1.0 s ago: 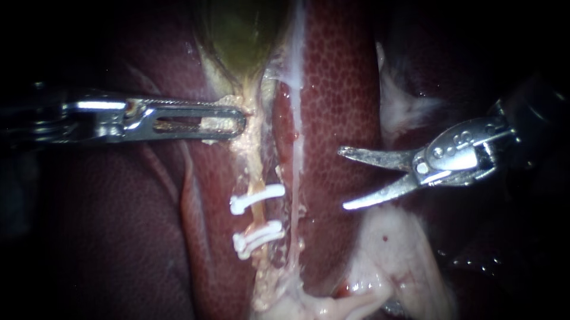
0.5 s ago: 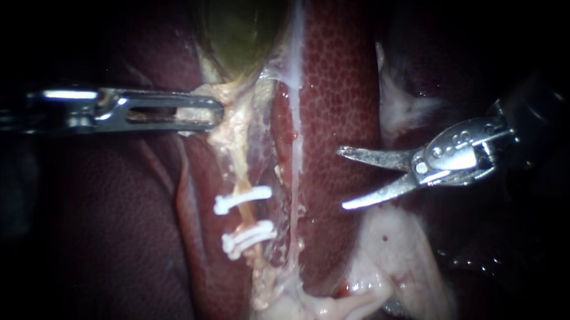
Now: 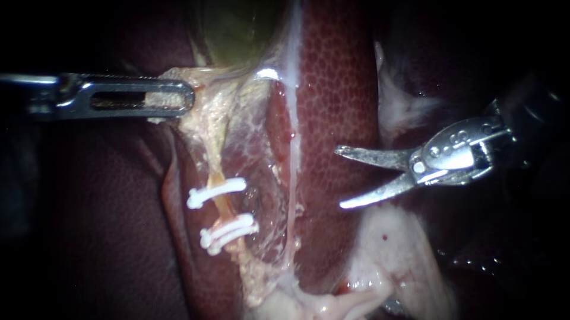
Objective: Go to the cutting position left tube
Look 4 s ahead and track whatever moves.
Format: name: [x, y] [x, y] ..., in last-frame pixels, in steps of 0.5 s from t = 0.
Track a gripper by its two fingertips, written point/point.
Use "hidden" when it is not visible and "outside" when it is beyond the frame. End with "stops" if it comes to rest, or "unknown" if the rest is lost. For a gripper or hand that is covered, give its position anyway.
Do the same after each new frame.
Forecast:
right gripper: [335, 150]/[339, 205] [293, 165]/[292, 216] [243, 188]/[240, 234] [224, 194]/[216, 238] [211, 194]/[202, 237] [198, 194]/[187, 236] [185, 195]/[173, 235] [181, 195]/[168, 236] [177, 196]/[164, 236]

